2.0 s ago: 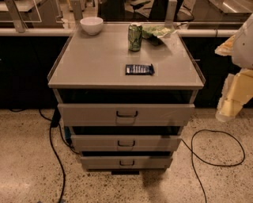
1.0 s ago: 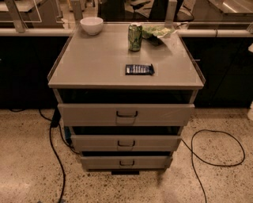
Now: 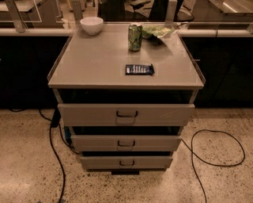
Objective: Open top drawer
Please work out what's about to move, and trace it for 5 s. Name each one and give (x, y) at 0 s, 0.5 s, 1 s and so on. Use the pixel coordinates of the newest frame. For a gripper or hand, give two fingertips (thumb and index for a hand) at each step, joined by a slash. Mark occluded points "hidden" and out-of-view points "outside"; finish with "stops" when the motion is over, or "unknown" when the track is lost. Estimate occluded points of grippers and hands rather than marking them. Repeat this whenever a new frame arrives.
robot gripper: outside outside outside outside (251, 87)/(251, 149) (240, 98)/(242, 158) (229, 109)/(230, 168) (216, 113)/(217, 171) (203, 118)/(203, 174) (189, 123)/(189, 177) (174, 130)/(172, 182)

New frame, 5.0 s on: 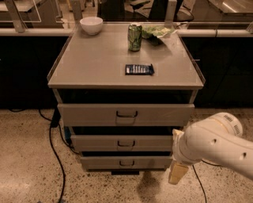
robot gripper: (174, 130)/(172, 182) (176, 127)/(171, 178) (176, 126)/(170, 176) (174, 119)/(166, 167) (170, 107)/(159, 154) (169, 105)/(158, 150) (167, 101)/(155, 144) (165, 98)/(153, 139) (164, 98)/(152, 135) (162, 99)/(153, 130) (161, 101)/(153, 124)

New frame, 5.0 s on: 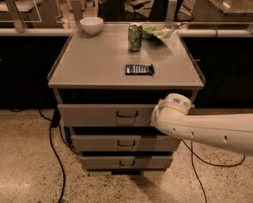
grey drawer with metal handle: (126, 112) (126, 112) (126, 112) (126, 113) (126, 114) (126, 115) (126, 115) (126, 117) (126, 118) stops
robot gripper: (161, 101)/(153, 124) (161, 101)/(154, 124) (161, 101)/(155, 124) (161, 101)/(155, 124) (161, 104)/(156, 126) (161, 105)/(157, 128) (162, 105)/(157, 128) (162, 107)/(158, 130) (162, 109)/(159, 131) (162, 110)/(159, 132) (163, 112)/(160, 134)

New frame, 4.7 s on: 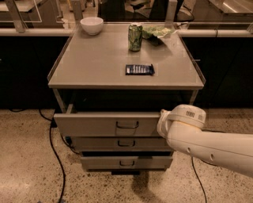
grey drawer with metal handle: (126, 119) (126, 119) (126, 120) (126, 121) (126, 121) (126, 123) stops
robot gripper: (162, 111)/(159, 133) (163, 112)/(160, 134) (163, 113)/(160, 136) (163, 114)/(161, 136) (163, 115)/(161, 137) (163, 117)/(161, 139) (164, 118)/(162, 141) stops
human hand: outside outside outside (123, 8)/(121, 11) (119, 6)/(117, 11) (117, 5)/(115, 11) (120, 6)/(118, 11) (131, 4)/(129, 9) (151, 5)/(151, 10) stops

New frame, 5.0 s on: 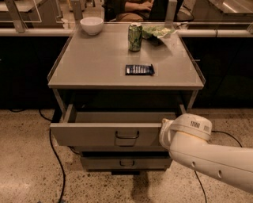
grey drawer with metal handle: (126, 124) (126, 126) (126, 126) (126, 126) (126, 126) (126, 127) (126, 127) (126, 128) (126, 130) stops
robot gripper: (164, 120)/(162, 142) (164, 122)/(162, 144) (164, 122)/(162, 144) (164, 122)/(162, 144) (164, 123)/(162, 144) (164, 123)/(163, 145) (165, 124)/(163, 146) (165, 125)/(163, 147) (166, 129)/(164, 150) (166, 129)/(164, 150) (166, 132)/(164, 152)
human hand: (151, 4)/(151, 10) (151, 5)/(151, 10) (150, 6)/(150, 11) (148, 8)/(148, 12) (147, 9)/(147, 14) (147, 9)/(147, 14) (147, 9)/(147, 14) (147, 9)/(147, 14) (147, 9)/(147, 14) (147, 9)/(147, 14) (146, 5)/(147, 9)

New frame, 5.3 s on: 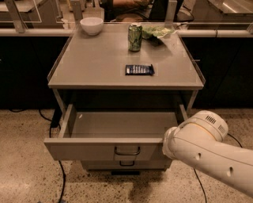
grey drawer with metal handle: (126, 133) (126, 133) (126, 133) (126, 134) (126, 136) (126, 137) (126, 141) stops
robot gripper: (167, 134)/(164, 153) (167, 134)/(164, 153) (167, 134)/(164, 153) (167, 136)/(164, 154) (168, 138)/(164, 155) (168, 141)/(165, 158) (168, 147)/(165, 164) (168, 147)/(165, 164) (168, 143)/(166, 170) (169, 137)/(166, 180) (170, 130)/(167, 190)
human hand: (145, 1)/(147, 4) (140, 1)/(143, 5) (139, 2)/(142, 5) (140, 1)/(143, 5) (144, 1)/(146, 5) (139, 2)/(142, 5) stops

